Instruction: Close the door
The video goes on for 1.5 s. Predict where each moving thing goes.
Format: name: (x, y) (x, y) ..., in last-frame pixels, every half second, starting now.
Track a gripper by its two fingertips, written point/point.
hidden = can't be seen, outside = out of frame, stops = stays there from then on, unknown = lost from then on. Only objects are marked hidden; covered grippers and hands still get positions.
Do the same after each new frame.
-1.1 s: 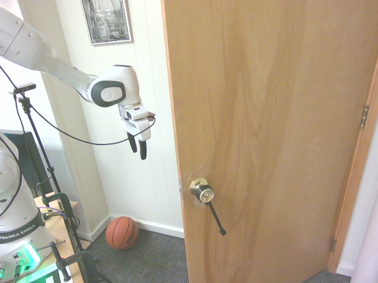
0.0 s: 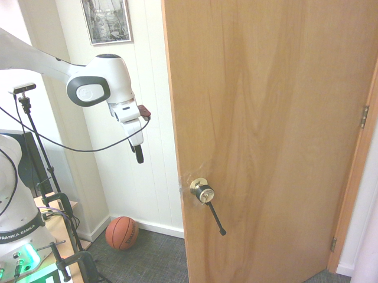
gripper: (142, 162)/(136, 151) (160, 181)/(156, 166) (180, 209)/(177, 188) (206, 186)/(202, 165)

